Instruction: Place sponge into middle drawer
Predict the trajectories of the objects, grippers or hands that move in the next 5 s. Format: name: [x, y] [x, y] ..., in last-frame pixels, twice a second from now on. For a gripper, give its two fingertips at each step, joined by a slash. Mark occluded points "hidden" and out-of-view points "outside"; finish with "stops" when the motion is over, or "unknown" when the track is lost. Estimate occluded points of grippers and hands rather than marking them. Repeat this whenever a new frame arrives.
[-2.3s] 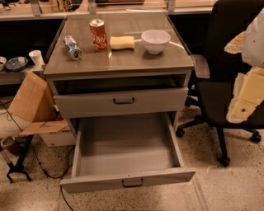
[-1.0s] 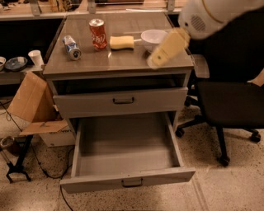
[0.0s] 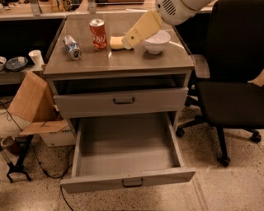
robot gripper: [126, 45]/[144, 21] [121, 43]/[138, 23] [110, 37]/[124, 20] [99, 35]/[112, 19] [91, 33]/[104, 18] [87, 33]/[100, 18] [90, 36]/[101, 21] [100, 41]/[110, 25] [106, 45]/[115, 28] [109, 48]/[118, 30] [110, 50]/[117, 33]

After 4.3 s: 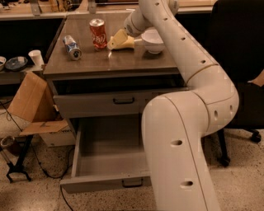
yellow sponge: [123, 43] [123, 43] [123, 43] [123, 43] [123, 43] [122, 43] [121, 44] [122, 44] [125, 40] [123, 28] [125, 19]
robot gripper: [109, 47]/[118, 30] [110, 49]/[117, 32] [108, 49]/[115, 32] [105, 48]/[112, 31] [102, 46]/[110, 30] [103, 47]/[110, 33] [106, 49]/[110, 36] [109, 49]/[112, 38] [113, 44]/[115, 33] [110, 32]/[112, 21] [111, 22]/[113, 11]

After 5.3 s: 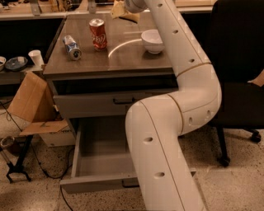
yellow sponge: [127, 13] [138, 5] hidden hidden hidden hidden hidden hidden hidden hidden [12, 2]
robot gripper: [113, 16]/[115, 4] [122, 6]/[125, 0] outside outside outside outside outside outside outside outside [0, 9]/[0, 0]

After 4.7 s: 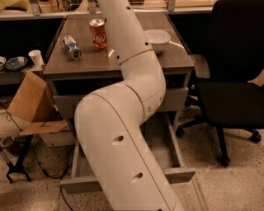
yellow sponge: [13, 1] [12, 3] [8, 11] [7, 19] [13, 21] [18, 23] [22, 38] [24, 50] [16, 47] [31, 73] [44, 90]
robot gripper: [0, 8]/[0, 0] [0, 10]/[0, 0] [0, 18]/[0, 5] [0, 26]/[1, 10] [0, 29]/[2, 12] [0, 33]/[3, 15] [5, 51]/[10, 31] [9, 66]/[17, 44] [0, 62]/[6, 40] [16, 86]/[21, 68] [28, 102]/[34, 86]

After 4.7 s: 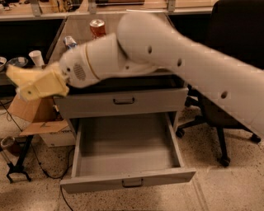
yellow sponge: [37, 82] [47, 95] [58, 108] [69, 116] [81, 114] [93, 112] [107, 117] [120, 124] [126, 129] [126, 134] [127, 141]
robot gripper: [21, 94]/[26, 77] [32, 106]/[37, 90] [43, 117]/[48, 103] [55, 124]/[60, 111] [67, 122]/[72, 110] [80, 119]/[83, 108] [94, 123]/[98, 112] [107, 129]/[110, 119] [114, 131]/[116, 122] [115, 136]/[117, 128] [115, 141]/[118, 134]

